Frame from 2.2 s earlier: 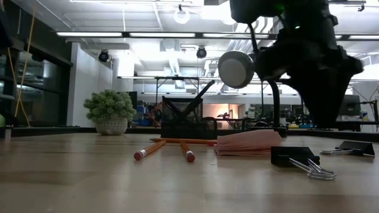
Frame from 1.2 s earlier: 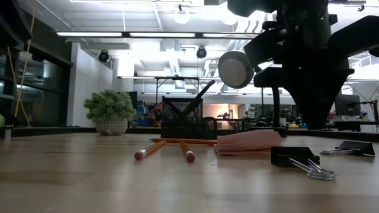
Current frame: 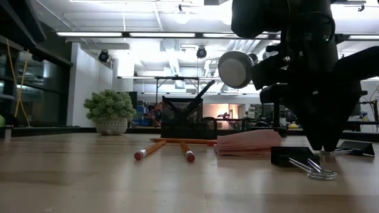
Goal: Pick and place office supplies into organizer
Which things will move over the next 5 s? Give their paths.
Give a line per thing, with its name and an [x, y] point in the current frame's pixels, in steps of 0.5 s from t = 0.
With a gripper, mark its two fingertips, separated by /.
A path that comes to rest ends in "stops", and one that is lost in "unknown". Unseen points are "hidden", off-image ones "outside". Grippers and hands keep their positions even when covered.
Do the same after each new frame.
black binder clip: [352, 149] [347, 149] [339, 147] [314, 126] [201, 78] [191, 97] [188, 107] [186, 109] [185, 111] [183, 115] [181, 122]
robot's right gripper: [328, 153]/[318, 152] [320, 156]/[316, 155] [323, 162]/[323, 162] [293, 131]/[293, 131] [186, 70]/[186, 70] [182, 94]/[182, 94] [177, 101]/[177, 101] [178, 101]/[178, 101] [178, 101]/[178, 101] [177, 101]/[178, 101] [177, 95]/[179, 95]

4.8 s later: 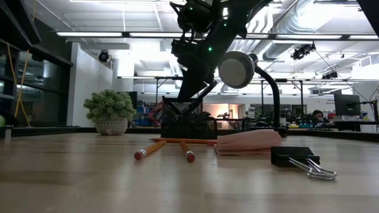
robot's left gripper: [38, 45]/[31, 50] [38, 45]/[31, 50] [38, 45]/[30, 51] [39, 44]/[31, 50] [43, 43]/[35, 49] [45, 42]/[35, 48] [46, 41]/[37, 48] [48, 40]/[38, 47] stops
robot's right gripper: [177, 101]/[180, 101] [183, 80]/[184, 81] [219, 71]/[218, 76] [259, 45]/[268, 55] [306, 114]/[329, 121] [319, 125]/[349, 126] [333, 155]/[367, 152] [297, 152]/[335, 151] [305, 156]/[342, 153] [306, 164]/[345, 162] [305, 173]/[342, 171]

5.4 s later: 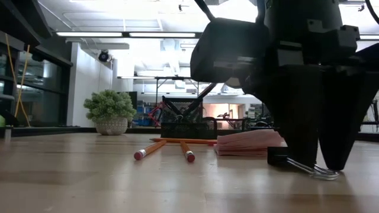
black binder clip: [298, 162] [309, 162] [278, 139] [222, 111] [195, 104] [192, 109] [185, 111] [181, 113] [180, 115] [180, 121] [181, 127]
robot's left gripper: [49, 39]/[40, 46] [49, 39]/[40, 46] [50, 39]/[40, 46] [47, 41]/[37, 48] [39, 46]/[28, 52] [35, 47]/[27, 52] [38, 46]/[31, 51] stops
robot's right gripper: [308, 177]/[334, 175] [322, 177]/[324, 177] [301, 157]/[301, 157] [227, 113]/[227, 113] [199, 104]/[199, 104] [195, 105]/[195, 105] [182, 102]/[182, 102] [184, 108]/[184, 108] [179, 110]/[179, 110] [180, 112]/[180, 110] [180, 98]/[181, 95]

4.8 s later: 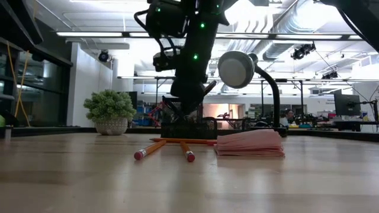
robot's left gripper: [40, 45]/[33, 50] [40, 45]/[33, 50] [30, 49]/[21, 54] [23, 51]/[12, 57] [19, 54]/[6, 59] [10, 58]/outside outside outside outside outside outside
robot's right gripper: [183, 110]/[184, 106] [169, 77]/[170, 76] [198, 93]/[198, 93] [231, 121]/[231, 119] [223, 118]/[223, 119] [221, 117]/[223, 119] [209, 119]/[210, 119] [210, 132]/[211, 130] [209, 134]/[211, 133] [216, 148]/[217, 146] [215, 149]/[215, 147]

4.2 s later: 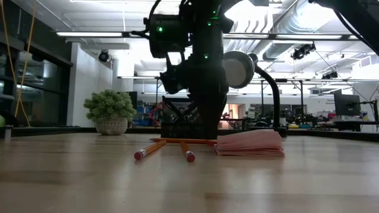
small red eraser: [213, 144] [214, 144] [214, 144] [210, 139] [199, 127] [188, 115] hidden hidden hidden hidden hidden
robot's right gripper: [209, 139]/[211, 138] [216, 149]/[216, 146] [214, 149]/[214, 147] [212, 145]/[212, 144] [186, 119]/[187, 118] [176, 108]/[177, 106] [179, 108]/[179, 105] [180, 109]/[180, 103] [187, 109]/[187, 104] [195, 108]/[192, 103] [229, 113]/[224, 108]

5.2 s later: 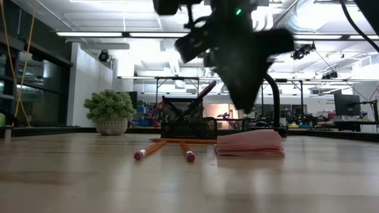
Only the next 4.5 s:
pink sticky note pad: [250, 144] [250, 144] [250, 145] [250, 145] [250, 145] [251, 146] [251, 146] [260, 131] [246, 93] [236, 91]
robot's right gripper: [249, 112]/[241, 108] [250, 37]/[244, 47] [258, 100]/[251, 106] [244, 118]/[237, 121] [255, 140]/[245, 141] [256, 155]/[248, 153] [259, 168]/[259, 167] [260, 122]/[260, 122] [246, 82]/[246, 82] [238, 86]/[238, 86]

